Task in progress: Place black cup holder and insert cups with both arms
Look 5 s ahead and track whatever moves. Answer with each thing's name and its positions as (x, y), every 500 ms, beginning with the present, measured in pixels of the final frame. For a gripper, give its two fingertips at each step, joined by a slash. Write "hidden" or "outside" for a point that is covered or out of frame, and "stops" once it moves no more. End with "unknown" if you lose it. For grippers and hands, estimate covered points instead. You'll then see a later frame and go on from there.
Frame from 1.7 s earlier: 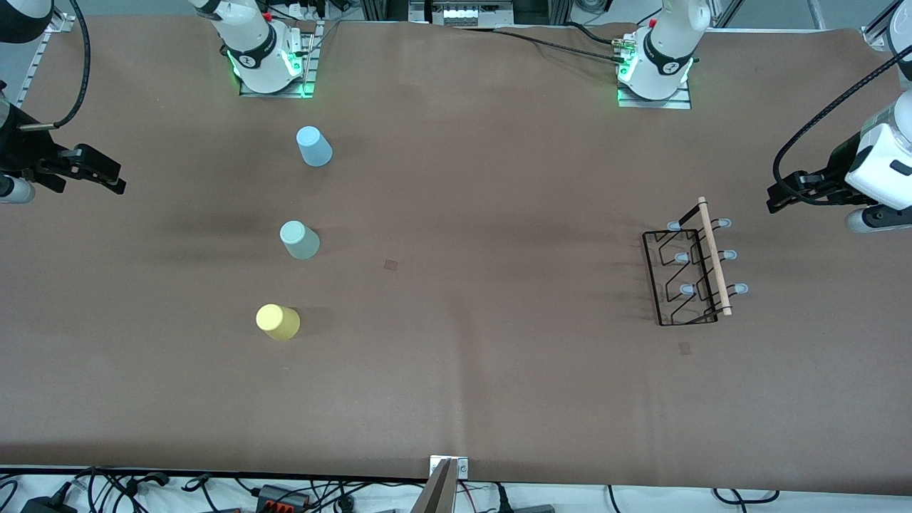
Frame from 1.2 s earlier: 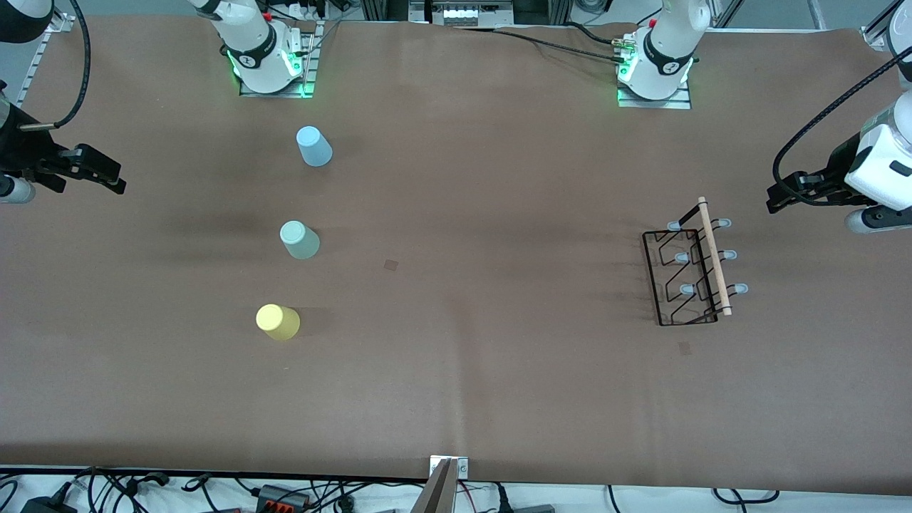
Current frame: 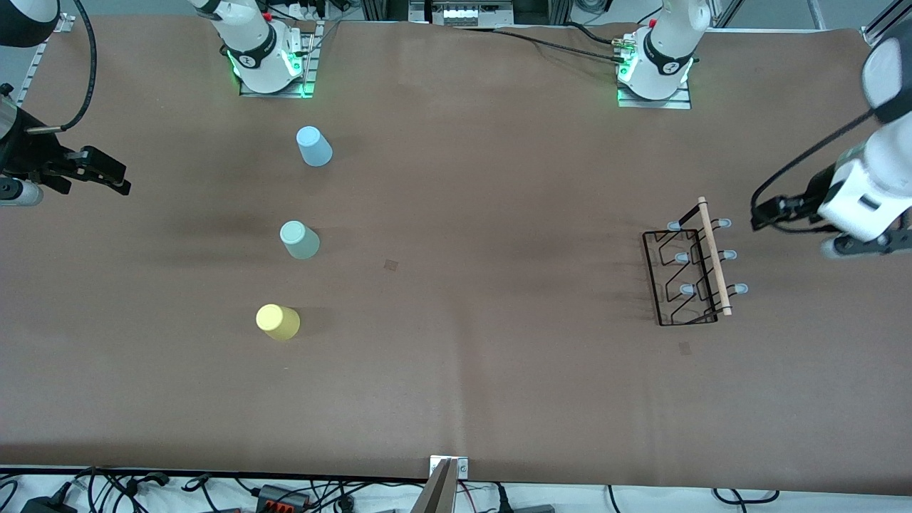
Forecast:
black wire cup holder with wooden handle: (693, 271) (693, 271) (693, 271) (689, 269) (656, 256) (554, 243) (482, 236) (456, 232) stops
pale green cup: (299, 239) (299, 239) (299, 239) (299, 239) (299, 239) (299, 239) (299, 239) (299, 239) (299, 239) (327, 227) (366, 209)
robot's left gripper: (755, 225)/(807, 219) (707, 256)/(751, 254) (697, 253)/(731, 251) (705, 251)/(713, 251) (669, 238)/(677, 238) (560, 209)/(568, 210) (473, 203)/(481, 204) (447, 206)/(454, 206) (441, 206)/(461, 207) (495, 239)/(539, 235) (635, 257)/(683, 254)
robot's right gripper: (71, 190)/(126, 191) (102, 205)/(154, 204) (167, 228)/(214, 224) (230, 246)/(273, 247) (255, 243)/(294, 246) (266, 242)/(303, 245) (274, 240)/(310, 243) (279, 238)/(315, 241) (278, 233)/(313, 237) (280, 231)/(305, 234) (310, 214)/(338, 212)

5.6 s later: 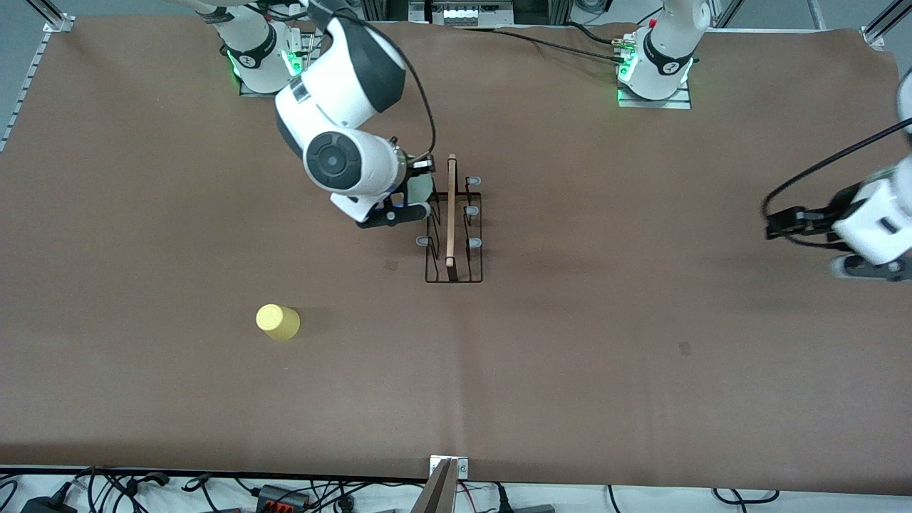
yellow cup: (278, 322) (278, 322) (278, 322) (278, 322) (278, 322) (278, 322) (278, 322) (278, 322) (278, 322) (281, 318) (327, 303)
robot's left gripper: (769, 234)/(824, 236) (794, 219)/(847, 220) (771, 207)/(827, 209) stops
robot's right gripper: (392, 174)/(422, 169) (404, 174)/(433, 169) (404, 174)/(432, 169) (407, 178)/(434, 174) (400, 186)/(439, 185) (284, 266)/(325, 278) (248, 321)/(287, 331) (253, 323)/(291, 329) (250, 323)/(289, 328) (258, 319)/(284, 321) (282, 309)/(311, 309)

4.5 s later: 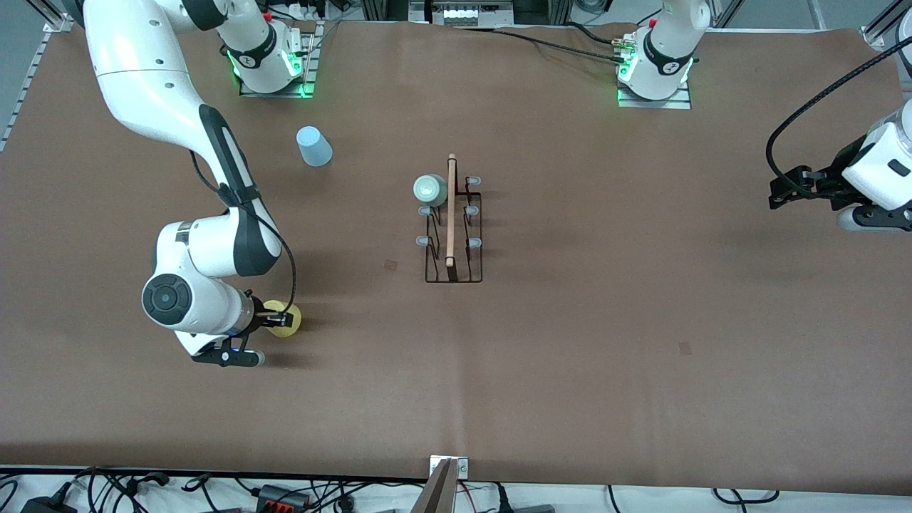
yellow cup: (281, 318) (327, 303) (388, 278) (414, 264) (423, 257) (424, 254) (425, 251) (427, 246) stops
robot's right gripper: (258, 319)/(284, 321) (282, 309)/(311, 309) (367, 273)/(397, 271) (393, 261)/(423, 260) (405, 250)/(434, 248) (402, 245)/(432, 243) (402, 245)/(432, 243) (410, 232)/(440, 229) (410, 232)/(439, 229) (410, 236)/(438, 233) (415, 242)/(446, 239)

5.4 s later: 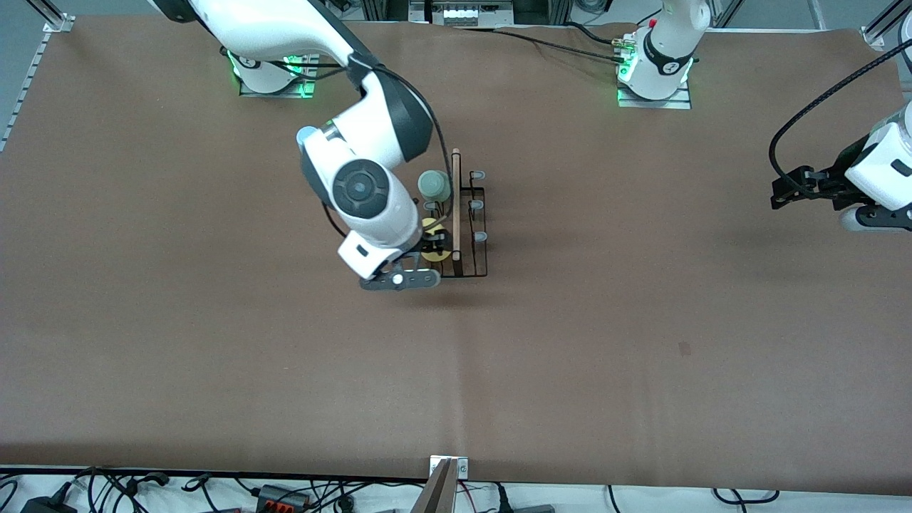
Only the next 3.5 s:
robot's right gripper: (392, 253)/(437, 251) (312, 267)/(362, 273) (257, 278)/(308, 287) (98, 265)/(149, 274) (61, 235)/(114, 239) (72, 185)/(125, 188) (71, 175)/(125, 176) (73, 177)/(127, 177)

